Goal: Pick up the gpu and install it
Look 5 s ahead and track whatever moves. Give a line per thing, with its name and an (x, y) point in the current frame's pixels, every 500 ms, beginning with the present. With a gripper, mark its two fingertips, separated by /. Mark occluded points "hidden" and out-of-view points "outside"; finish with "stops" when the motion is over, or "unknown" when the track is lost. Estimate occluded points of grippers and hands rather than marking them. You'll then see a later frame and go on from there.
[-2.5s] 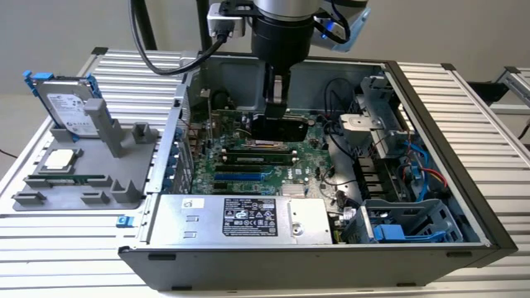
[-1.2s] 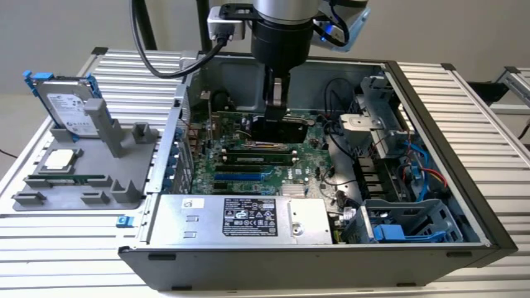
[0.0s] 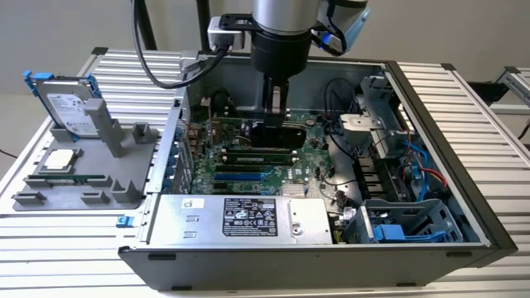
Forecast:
black and green graphics card: (262, 135) (261, 139) (259, 142) (258, 145) (256, 148) (254, 150) (252, 151) (249, 153) (246, 154) (243, 156) (240, 157)
gripper: (272, 130)/(273, 125) (271, 134)/(272, 129) (270, 138)/(271, 133) (268, 141)/(269, 136) (267, 145)/(268, 140) (265, 147)/(266, 142) (262, 149)/(263, 144) (259, 151)/(260, 146) (256, 153)/(256, 148) (252, 155)/(253, 150) (249, 157)/(250, 152)

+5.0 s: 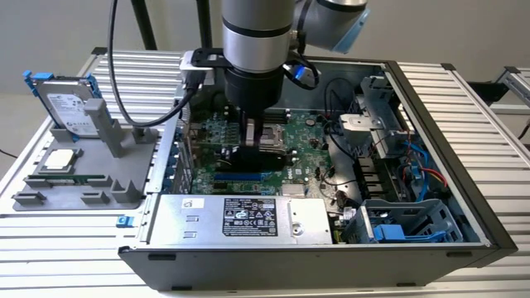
gripper: (249, 157)/(250, 152) (247, 160)/(248, 155) (245, 162)/(246, 157) (244, 163)/(245, 159) stops

